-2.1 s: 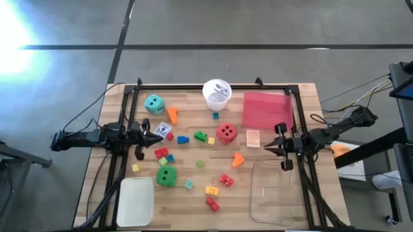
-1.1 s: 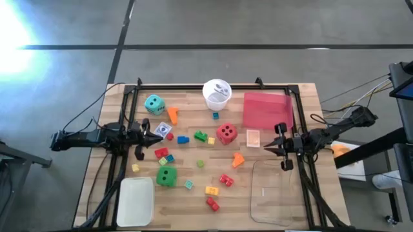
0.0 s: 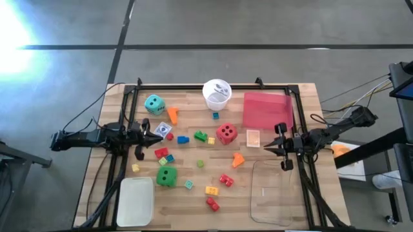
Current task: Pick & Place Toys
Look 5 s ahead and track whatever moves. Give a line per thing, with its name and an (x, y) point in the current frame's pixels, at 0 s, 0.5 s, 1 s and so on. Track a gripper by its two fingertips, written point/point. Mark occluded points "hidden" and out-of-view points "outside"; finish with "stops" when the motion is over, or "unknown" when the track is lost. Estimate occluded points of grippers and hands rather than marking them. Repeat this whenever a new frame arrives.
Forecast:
robot's left gripper: (164, 139)/(163, 140) (163, 138)/(163, 139) (161, 131)/(161, 131) (165, 122)/(165, 122) (162, 118)/(162, 118) (162, 118)/(162, 118) (162, 118)/(162, 119) (162, 120)/(162, 123) (162, 118)/(162, 125) stops
robot's right gripper: (263, 149)/(263, 148) (268, 136)/(268, 135) (263, 127)/(262, 126) (257, 125)/(257, 124) (248, 122)/(248, 122) (243, 122)/(243, 122) (243, 124)/(243, 121) (230, 120)/(236, 113) (221, 124)/(229, 117) (225, 128)/(232, 121) (224, 131)/(231, 125)

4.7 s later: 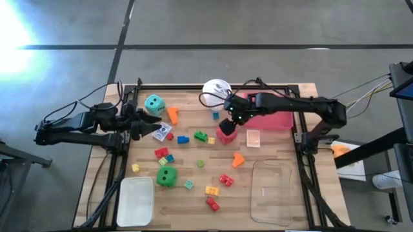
large red die: (226, 133) (226, 133) (225, 135) (224, 136) (221, 138) (222, 141) (224, 139) (227, 128) (236, 116) (245, 109) (254, 108)
robot's right gripper: (225, 128)/(232, 122) (225, 130)/(232, 124) (226, 133)/(232, 127) (223, 137)/(229, 132) (225, 137)/(225, 136) (223, 136)/(224, 136) (227, 134)/(227, 134) (230, 123)/(230, 123) (240, 111)/(240, 111) (250, 105)/(250, 105) (259, 105)/(259, 105)

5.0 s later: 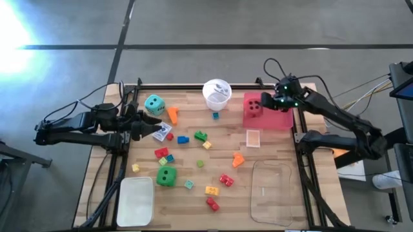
robot's right gripper: (259, 105)/(259, 105) (260, 104)/(260, 104) (258, 106)/(258, 106) (258, 108)/(258, 108) (258, 108)/(258, 108) (257, 107)/(259, 108) (253, 107)/(260, 111) (257, 107)/(264, 111) (263, 113)/(273, 115) (257, 129)/(267, 130) (251, 139)/(262, 140)

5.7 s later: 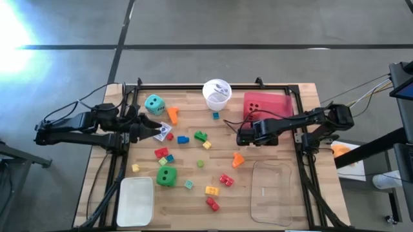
orange card deck: (253, 139) (253, 139) (253, 139) (253, 139) (253, 139) (252, 138) (249, 138) (240, 135) (222, 128) (215, 124) (212, 126)
robot's left gripper: (162, 126)/(161, 132) (162, 126)/(161, 133) (162, 127)/(161, 133) (162, 127)/(161, 133) (162, 127)/(161, 133) (162, 127)/(161, 133) (162, 127)/(161, 133) (164, 129)/(164, 132) (177, 133)/(180, 131) (194, 130)/(198, 128) (204, 133)/(210, 130)
robot's right gripper: (248, 142)/(259, 142) (247, 142)/(258, 141) (247, 143)/(258, 143) (247, 144)/(258, 144) (245, 143)/(260, 142) (245, 142)/(260, 142) (246, 143)/(258, 143) (240, 143)/(250, 138) (222, 139)/(228, 128) (217, 138)/(223, 125) (216, 142)/(221, 129)

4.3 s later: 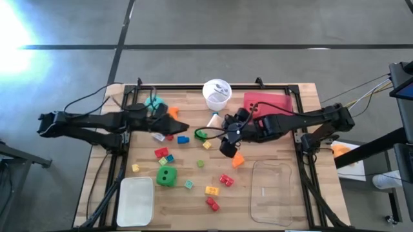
orange card deck: (216, 123) (213, 125) (212, 126) (212, 128) (212, 129) (203, 133) (191, 139) (172, 154) (145, 181) (132, 195) (136, 198)
robot's left gripper: (188, 130)/(190, 127) (201, 132)/(207, 129) (207, 133)/(213, 130) (212, 133)/(215, 132) (213, 133)/(214, 133) (211, 134)/(212, 133) (195, 132)/(196, 132) (167, 155)/(168, 156) (143, 177)/(144, 179) (135, 194)/(136, 196) (136, 197)/(137, 199)

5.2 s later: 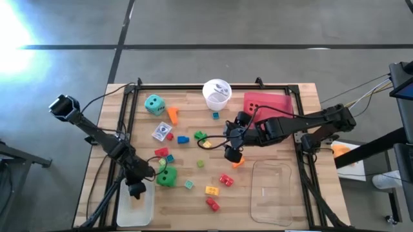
white plastic tray: (136, 202) (137, 200) (137, 200) (139, 198) (140, 197) (140, 198) (140, 196) (140, 194) stops
robot's left gripper: (137, 198)/(138, 199) (136, 196)/(137, 197) (137, 195)/(138, 197) (136, 194)/(139, 197) (136, 195)/(139, 197) (135, 196)/(141, 201) (134, 195)/(140, 201) (136, 189)/(140, 198) (136, 187)/(140, 196) (138, 188)/(141, 197) (140, 189)/(141, 199)

